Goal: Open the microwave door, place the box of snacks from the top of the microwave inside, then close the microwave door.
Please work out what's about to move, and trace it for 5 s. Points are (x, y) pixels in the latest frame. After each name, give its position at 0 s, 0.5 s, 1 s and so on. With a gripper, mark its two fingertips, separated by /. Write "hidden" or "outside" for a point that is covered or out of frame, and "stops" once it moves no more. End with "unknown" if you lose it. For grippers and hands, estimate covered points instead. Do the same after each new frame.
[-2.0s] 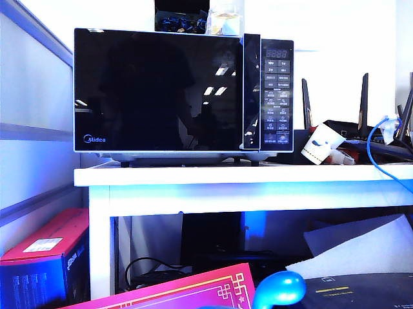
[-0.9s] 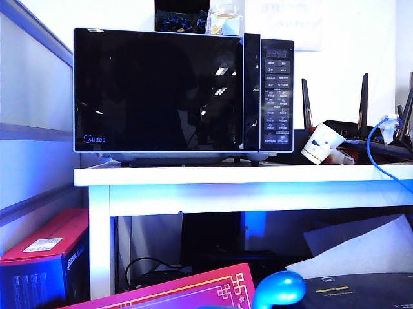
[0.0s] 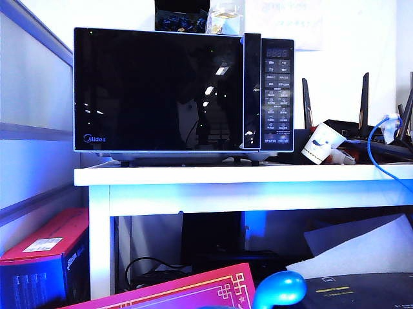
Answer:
robot's right gripper: outside outside (245, 28)/(278, 35) (242, 66)/(273, 70) (233, 73)/(263, 77) (238, 84)/(256, 86) (239, 85)/(254, 87) (238, 83)/(259, 84) (242, 46)/(281, 48) (252, 30)/(281, 43) (243, 36)/(267, 55)

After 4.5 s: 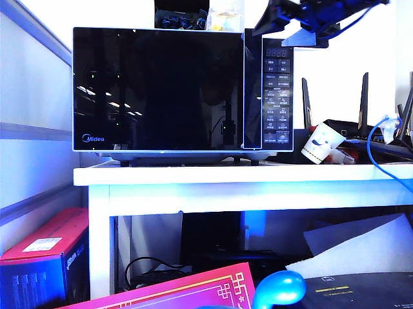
black microwave door: (167, 90) (168, 89) (168, 87) (168, 83) (168, 81) (169, 83) (167, 84) (156, 77) (138, 73) (135, 72) (111, 69)
robot's right gripper: (252, 30)/(281, 43) (243, 37)/(267, 55) (237, 15)/(254, 43) outside/(254, 17) outside (276, 35)/(301, 43) (253, 46)/(277, 57) (237, 6)/(253, 28) outside/(226, 18) outside/(195, 8) outside/(173, 1)

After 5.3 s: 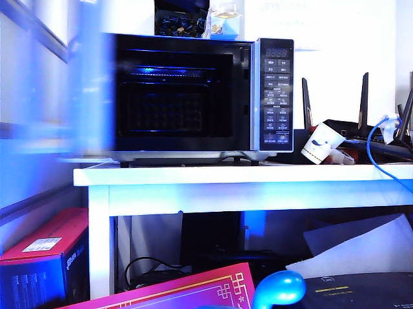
black microwave door: (72, 68) (43, 70) (34, 71) stops
clear and white snack box: (223, 21) (223, 21) (223, 21) (223, 21) (223, 21) (223, 21) (223, 21) (221, 21) (220, 21) (231, 10) hidden
robot's left gripper: outside outside (126, 13)/(126, 13) (129, 11)/(129, 11) stops
robot's right gripper: outside outside outside outside outside (200, 6)/(236, 5) (199, 25)/(235, 26) (205, 26)/(231, 26) (208, 26)/(230, 26) (224, 11)/(247, 10) outside

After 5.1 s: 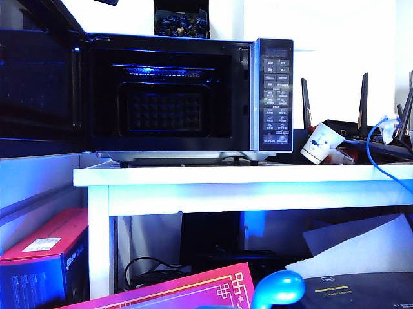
clear and white snack box: hidden (181, 0) (174, 43) (168, 96) (170, 107) (169, 121) (175, 120) (173, 117) (173, 122) stops
robot's right gripper: outside outside (166, 28)/(190, 33) (159, 89)/(183, 91) (166, 103)/(189, 103) (159, 119)/(180, 120) (167, 119)/(187, 120) (164, 111)/(184, 112) (163, 117)/(183, 118) (159, 118)/(186, 119) (155, 123)/(188, 122)

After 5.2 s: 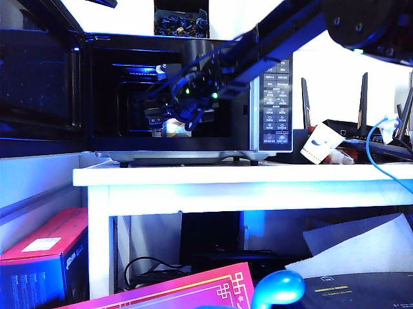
black microwave door: (34, 71) (34, 71) (34, 71) (34, 71) (34, 71) (34, 71) (34, 71) (34, 71) (37, 70) (93, 73) (162, 80)
robot's left gripper: (129, 11)/(129, 11) (129, 11)/(129, 11) (130, 10)/(130, 10) (130, 10)/(130, 10) (132, 8)/(132, 8) (131, 9)/(131, 9) outside outside (36, 1)/(36, 1) (84, 14)/(84, 14) (147, 17)/(147, 17)
robot's right gripper: (153, 121)/(186, 118) (159, 123)/(192, 117) (170, 122)/(203, 116) (169, 118)/(203, 112) (172, 125)/(205, 118) (171, 122)/(203, 117) (190, 80)/(224, 77) outside outside outside outside

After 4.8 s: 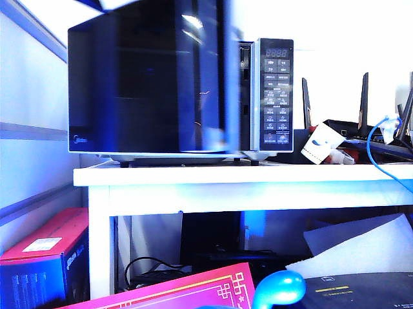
black microwave door: (157, 76) (169, 86) (169, 86) (168, 88) stops
robot's left gripper: (119, 17)/(119, 17) (180, 19)/(180, 19) (210, 38)/(210, 38) (233, 32)/(233, 32) (234, 35)/(234, 35) (224, 49)/(224, 49) outside outside outside outside (9, 25)/(9, 25)

